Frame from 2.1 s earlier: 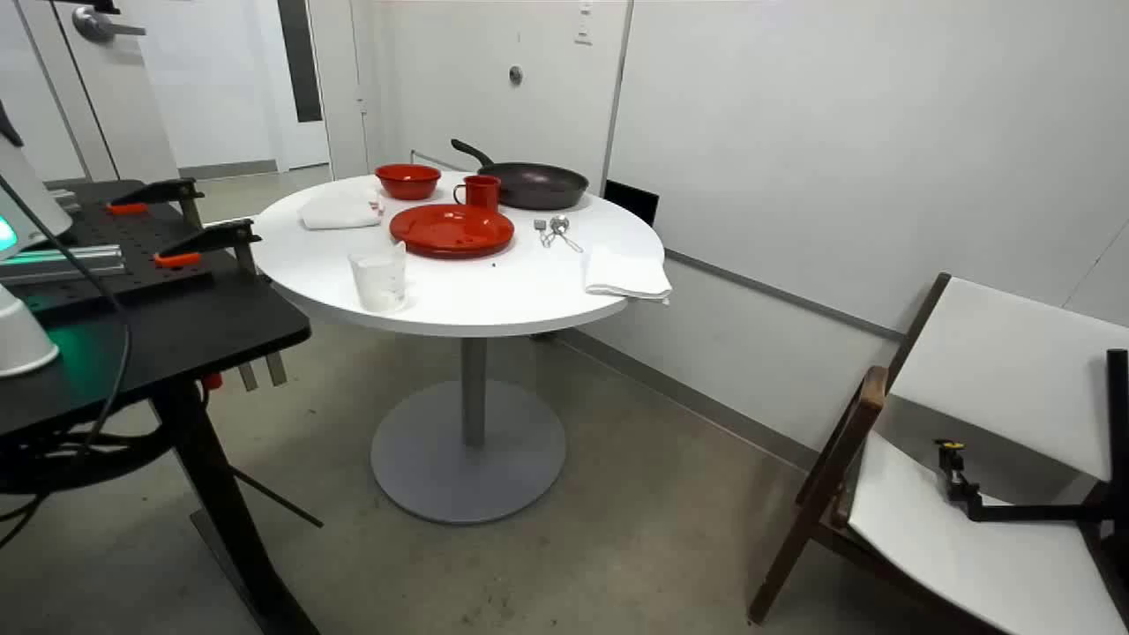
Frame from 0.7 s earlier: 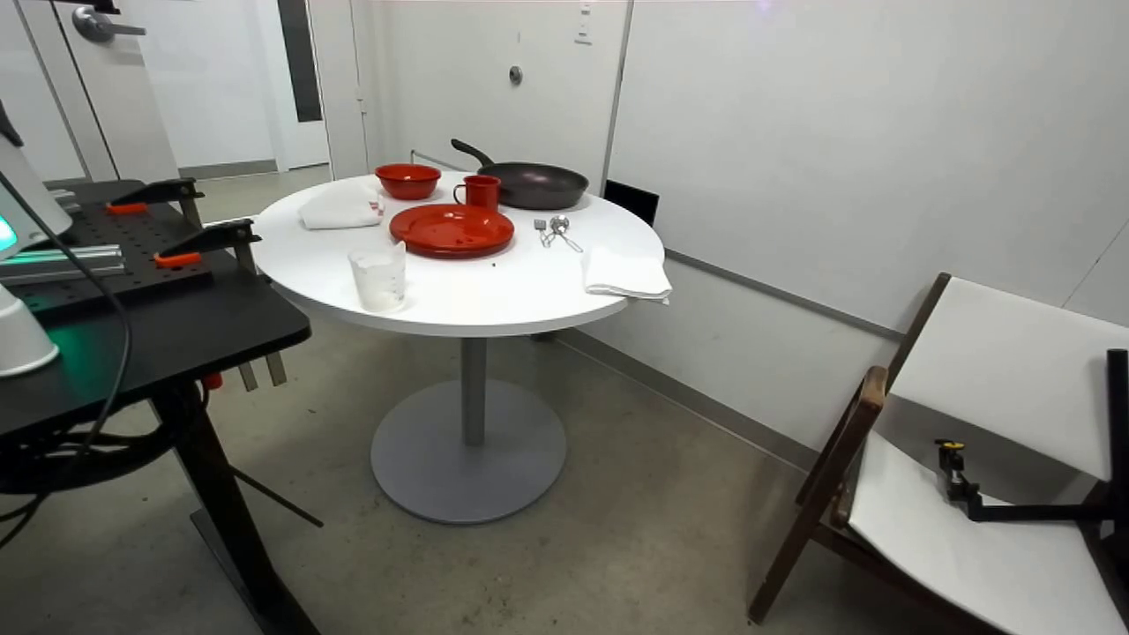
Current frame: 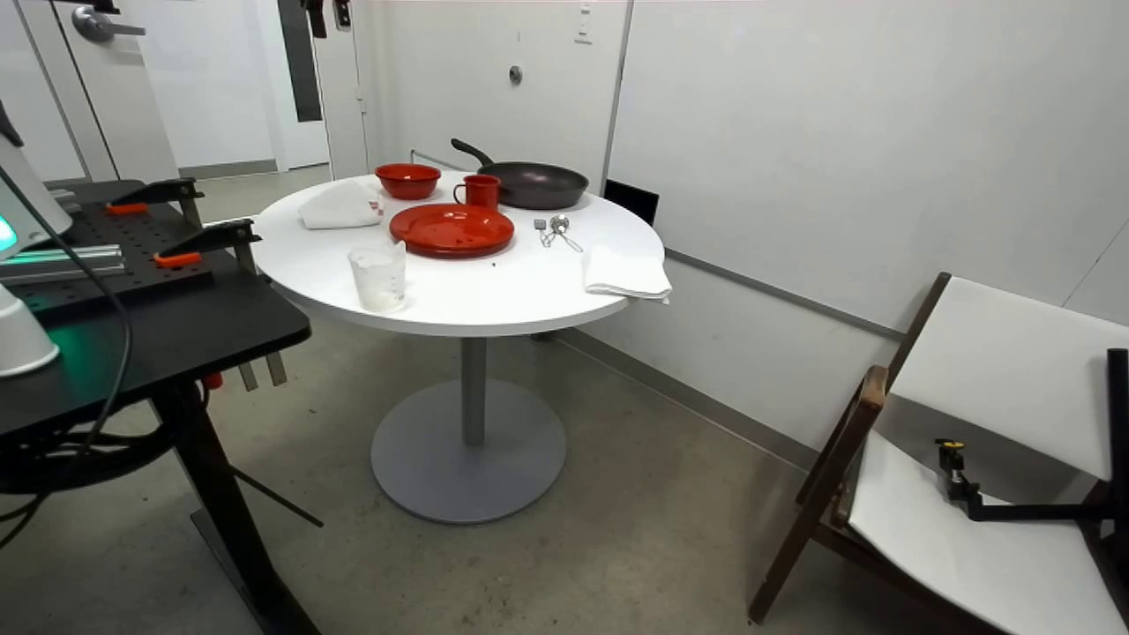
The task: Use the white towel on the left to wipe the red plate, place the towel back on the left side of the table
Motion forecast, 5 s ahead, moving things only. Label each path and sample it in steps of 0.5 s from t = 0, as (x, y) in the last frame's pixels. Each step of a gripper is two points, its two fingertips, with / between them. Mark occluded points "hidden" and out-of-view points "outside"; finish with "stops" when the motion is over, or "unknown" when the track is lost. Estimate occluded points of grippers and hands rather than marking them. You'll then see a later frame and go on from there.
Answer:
gripper: (346, 32)/(324, 39) (331, 70)/(309, 75) (336, 103)/(315, 105) (353, 136)/(338, 134) (331, 154)/(318, 150) (314, 173)/(301, 171) (318, 183)/(304, 179) (325, 204)/(308, 197) (340, 201)/(322, 194) (362, 191)/(344, 184) (374, 190)/(355, 183)

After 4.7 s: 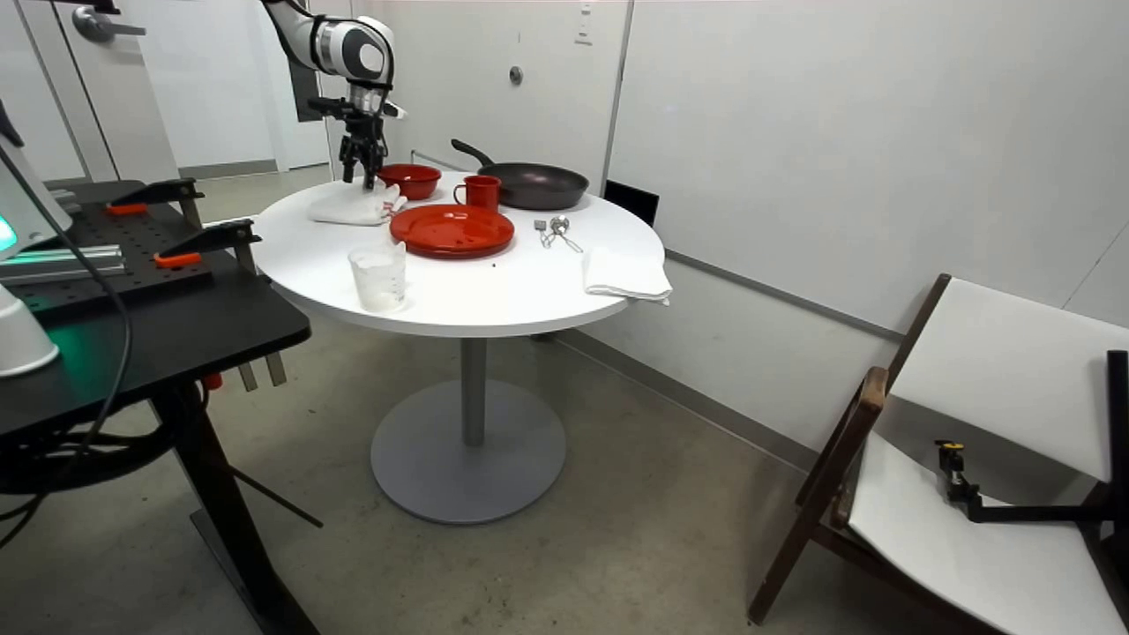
white towel with red stripes: (356, 203) (356, 203) (358, 202) (360, 201) (385, 152) (411, 99) (435, 58) (439, 97) (432, 153) (433, 189) (441, 196)
gripper: (369, 190)/(350, 183) (373, 191)/(357, 185) (370, 192)/(365, 190) (370, 187)/(368, 187) (380, 134)/(379, 134) (417, 51)/(415, 52) (441, 20)/(440, 21) (441, 66)/(441, 66) (436, 123)/(436, 123) (438, 161)/(438, 161) (446, 169)/(446, 169)

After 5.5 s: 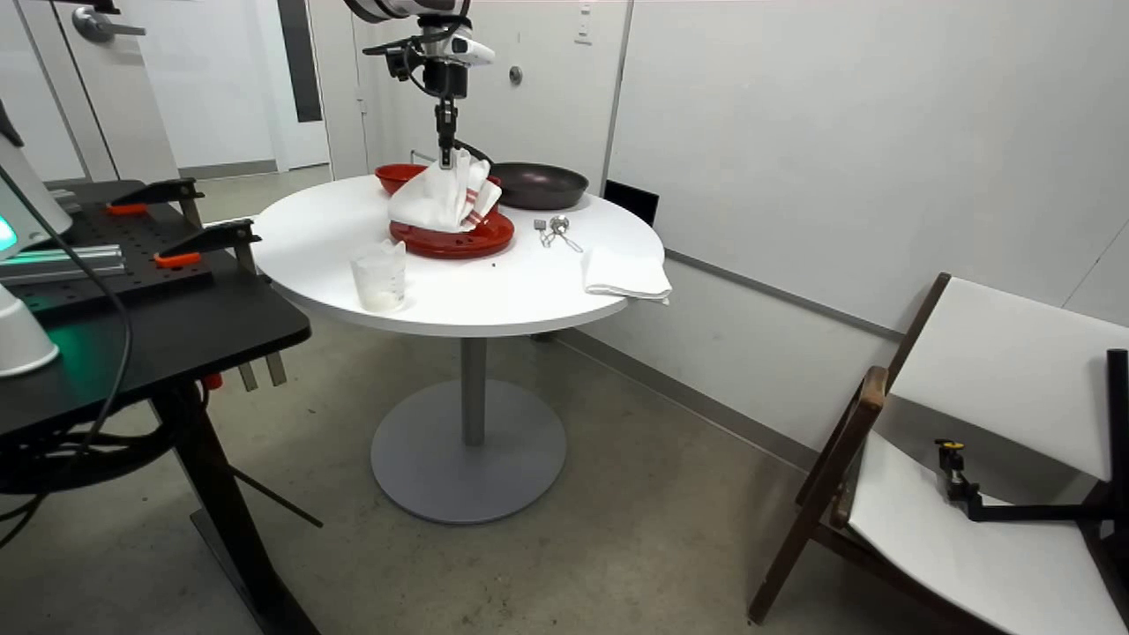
white towel with red stripes: (443, 198) (443, 203) (444, 209) (445, 215) (447, 220) (453, 220) (459, 220) (466, 223) (473, 227) (454, 224) (430, 220)
gripper: (447, 168)/(447, 168) (446, 170)/(446, 170) (447, 178)/(447, 178) (450, 194)/(450, 193) (456, 212)/(457, 211) (467, 219)/(467, 218) (473, 212)/(473, 211) (476, 216)/(476, 215) (490, 232)/(490, 232) (468, 231)/(468, 230) (447, 222)/(447, 221)

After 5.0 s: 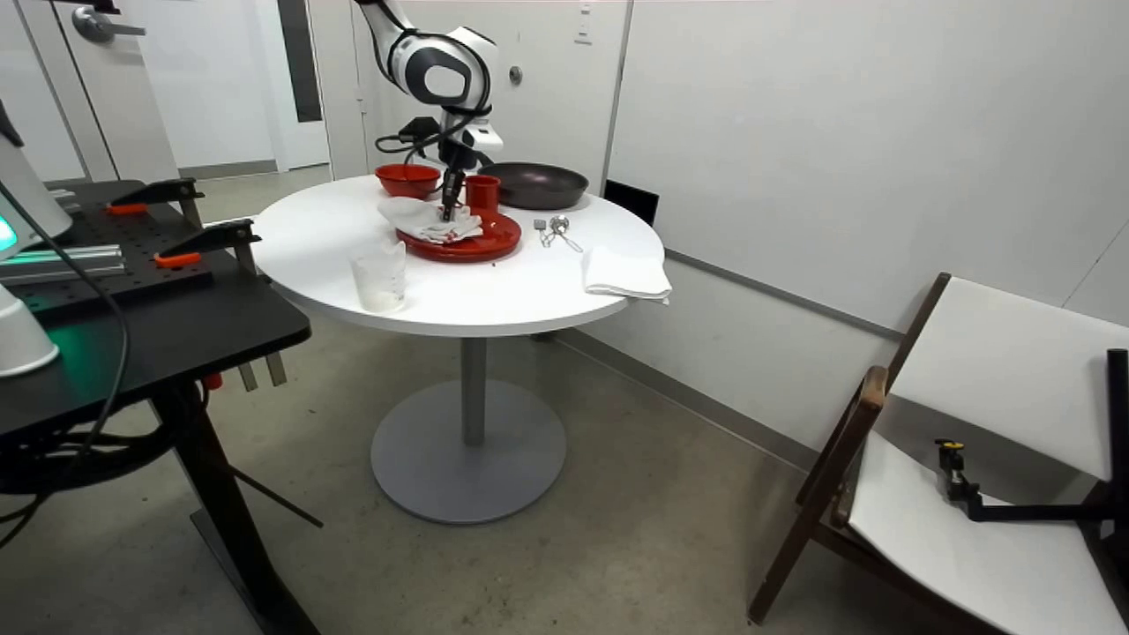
white towel with red stripes: (430, 220) (435, 219) (453, 221) (469, 224) (438, 222) (411, 219) (405, 216) (412, 221) (432, 229) (464, 230) (490, 225)
gripper: (447, 222)/(447, 221) (451, 217)/(451, 216) (476, 219)/(476, 218) (489, 229)/(489, 228) (462, 230)/(463, 230) (429, 217)/(429, 216) (422, 209)/(422, 208) (433, 229)/(433, 229) (453, 237)/(452, 237) (484, 237)/(483, 237) (504, 227)/(504, 227)

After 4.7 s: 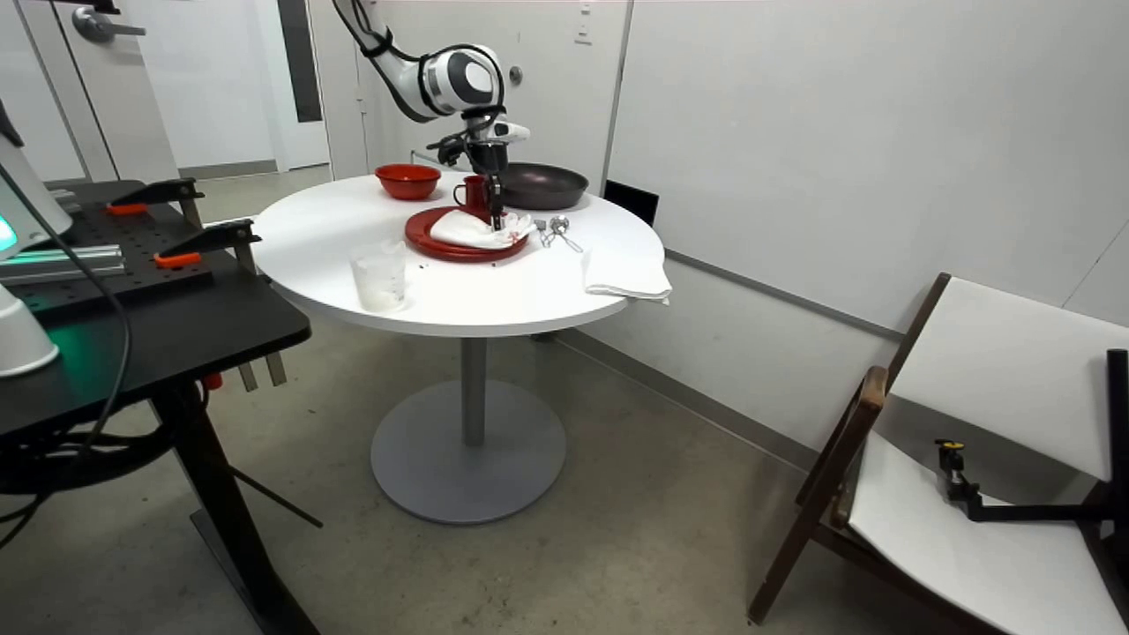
white towel with red stripes: (480, 229) (488, 224) (476, 222) (461, 222) (439, 222) (441, 226) (447, 223) (429, 219) (406, 216) stops
gripper: (498, 232)/(497, 232) (504, 225)/(504, 225) (488, 223)/(487, 223) (472, 222)/(472, 222) (451, 220)/(451, 219) (454, 227)/(454, 226) (463, 225)/(462, 225) (443, 217)/(443, 216) (416, 204)/(415, 203) (414, 203)/(413, 202) (424, 220)/(423, 219)

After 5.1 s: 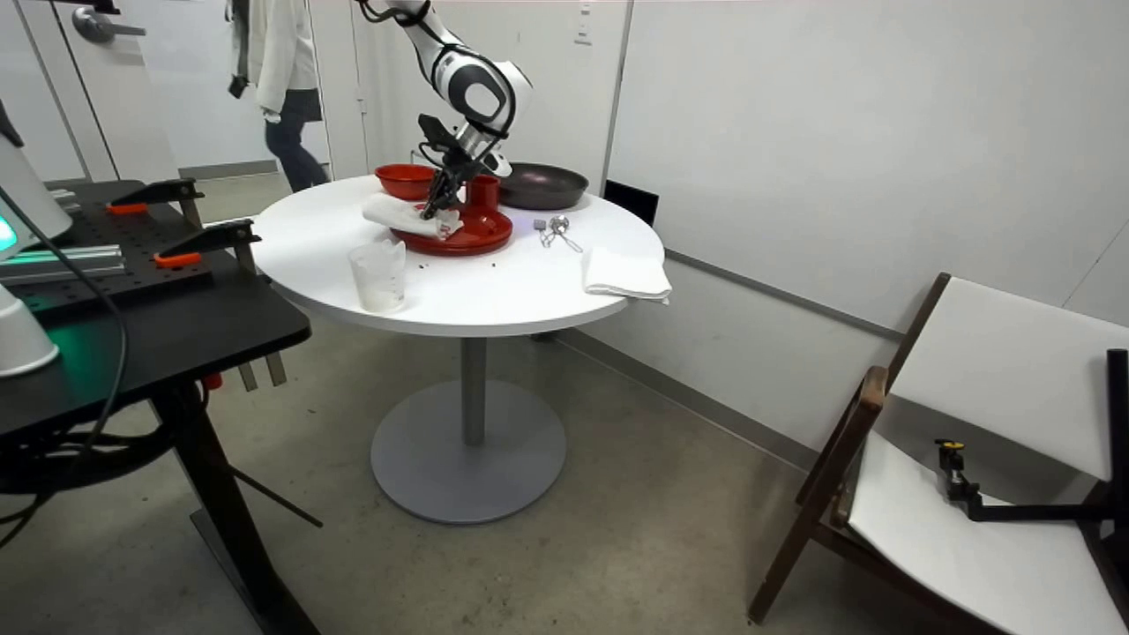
white towel with red stripes: (411, 217) (438, 217) (473, 219) (453, 222) (435, 224) (432, 221) (437, 218) (428, 209) (409, 198) (387, 195) (358, 201)
gripper: (425, 220)/(424, 219) (454, 218)/(454, 216) (486, 218)/(486, 218) (475, 222)/(475, 222) (452, 223)/(452, 222) (447, 216)/(447, 215) (456, 212)/(456, 212) (441, 188)/(441, 187) (418, 169)/(417, 168) (393, 166)/(392, 165) (353, 176)/(351, 176)

